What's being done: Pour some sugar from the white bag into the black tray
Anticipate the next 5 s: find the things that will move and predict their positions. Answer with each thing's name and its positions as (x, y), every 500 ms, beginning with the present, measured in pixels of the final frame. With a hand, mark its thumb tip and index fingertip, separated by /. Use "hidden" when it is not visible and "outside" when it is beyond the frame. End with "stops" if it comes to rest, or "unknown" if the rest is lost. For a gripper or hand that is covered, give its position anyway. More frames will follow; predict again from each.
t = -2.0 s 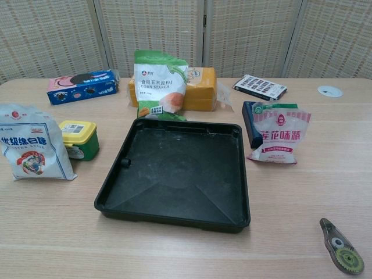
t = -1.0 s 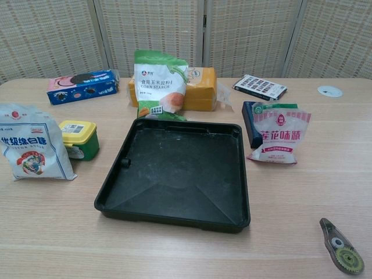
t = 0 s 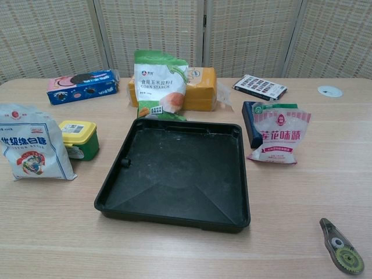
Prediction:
white sugar bag: (30, 143) (30, 143) (30, 143) (30, 143) (30, 143) (31, 146) (31, 144) (8, 128) (8, 116) (41, 108) (47, 110)
left robot hand: outside outside outside (17, 170)/(8, 145) (27, 171)/(19, 145) (34, 172)/(27, 151) (35, 169)/(28, 151) (5, 157)/(1, 139) (0, 144)/(0, 127) (27, 140)/(29, 119) (20, 135)/(34, 113)

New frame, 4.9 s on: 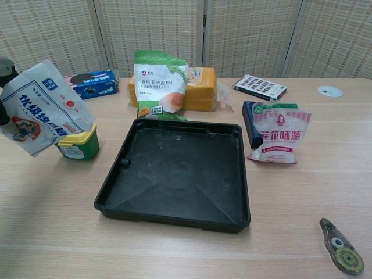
white sugar bag: (46, 109) (51, 116) (62, 130) (77, 132) (90, 134) (104, 104) (98, 80) (59, 90) (40, 126) (55, 138) (69, 143)
left robot hand: (20, 134)/(33, 112) (21, 139)/(36, 116) (30, 147)/(45, 124) (43, 143)/(59, 124) (59, 150)/(71, 128) (82, 133)/(86, 108) (81, 116)/(80, 91) (46, 125)/(43, 101) (33, 156)/(29, 135) (48, 165)/(44, 143) (57, 168)/(57, 142)

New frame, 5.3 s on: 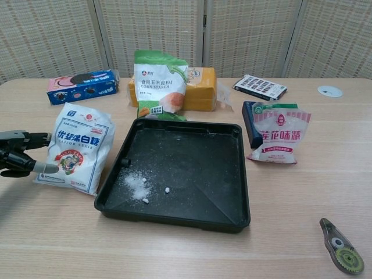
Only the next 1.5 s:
left robot hand: (58, 169)/(65, 139) (24, 131)/(35, 86) outside outside

